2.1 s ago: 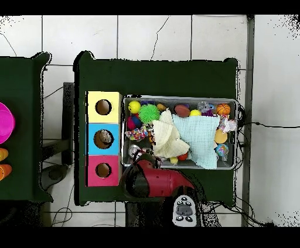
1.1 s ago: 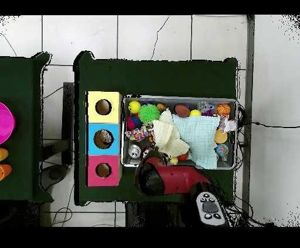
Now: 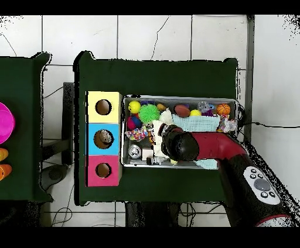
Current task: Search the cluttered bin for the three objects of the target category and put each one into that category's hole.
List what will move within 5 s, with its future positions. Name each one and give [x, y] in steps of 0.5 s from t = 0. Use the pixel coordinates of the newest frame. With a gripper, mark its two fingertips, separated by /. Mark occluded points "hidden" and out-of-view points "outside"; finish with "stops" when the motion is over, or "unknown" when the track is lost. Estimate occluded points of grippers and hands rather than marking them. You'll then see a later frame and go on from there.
gripper: [170, 127]/[170, 127] [159, 118]/[167, 120] [157, 117]/[166, 119] [171, 111]/[180, 113] [185, 109]/[194, 111] [197, 102]/[206, 103] [203, 100]/[212, 101] [197, 103]/[206, 102] [192, 104]/[201, 103] [198, 107]/[207, 107] [199, 104]/[208, 104]

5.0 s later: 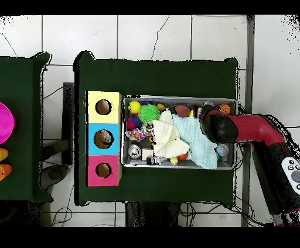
gripper: [199, 104]/[208, 104] [205, 104]/[214, 104] [216, 103]/[226, 104] [205, 96]/[215, 96] [194, 92]/[204, 91] [199, 95]/[208, 95] [210, 99]/[219, 98] [213, 100]/[222, 100] [205, 104]/[214, 104] [196, 104]/[205, 104] [196, 104]/[204, 104]

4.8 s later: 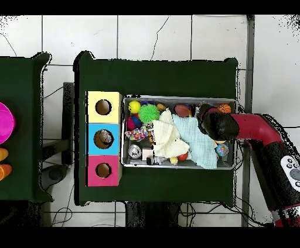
gripper: [195, 104]/[203, 104] [205, 102]/[215, 102] [216, 97]/[226, 98] [212, 100]/[222, 100] [204, 103]/[213, 104] [201, 102]/[209, 102] [202, 101]/[210, 101] [206, 100]/[206, 100] [204, 99]/[204, 99] [198, 99]/[206, 99] [203, 99]/[212, 99]

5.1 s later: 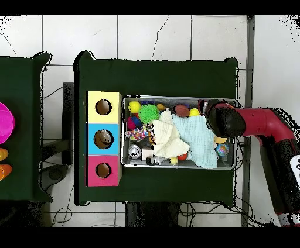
crumpled clear and blue plastic wrapper: hidden [207, 107] [207, 107] [207, 107] [207, 107] [207, 107] [207, 107] [205, 109] [183, 117] [157, 134] [139, 147]
gripper: [206, 99]/[215, 99] [216, 99]/[226, 99] [210, 107]/[219, 107] [206, 107]/[214, 107] [205, 106]/[213, 106] [207, 106]/[207, 106] [207, 106]/[207, 106] [203, 109]/[204, 109] [179, 116]/[179, 116] [148, 134]/[148, 134] [140, 146]/[140, 146]

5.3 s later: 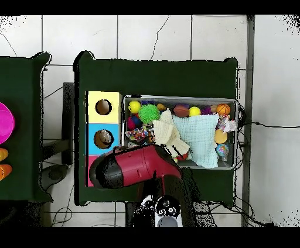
crumpled clear and blue plastic wrapper: [129, 154] hidden hidden hidden hidden [115, 149] [113, 138] [112, 130] [112, 130] [109, 131] [104, 133]
gripper: [135, 149]/[135, 149] [126, 155]/[127, 155] [119, 158]/[119, 158] [116, 156]/[116, 156] [115, 156]/[115, 156] [109, 148]/[109, 148] [106, 134]/[106, 134] [104, 126]/[105, 126] [105, 127]/[106, 127] [104, 127]/[104, 127] [95, 129]/[96, 130]

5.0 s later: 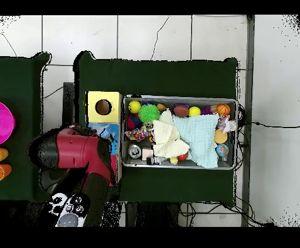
crumpled clear and blue plastic wrapper: [104, 133] [100, 136] [102, 138] [103, 138] stops
gripper: [95, 129]/[96, 130] [92, 134]/[92, 134] [94, 136]/[94, 136] [94, 136]/[94, 136] [88, 131]/[97, 135] [92, 134]/[101, 138] [94, 135]/[103, 140] [102, 133]/[110, 138] [148, 128]/[156, 134] [180, 128]/[189, 133] [185, 128]/[194, 131]

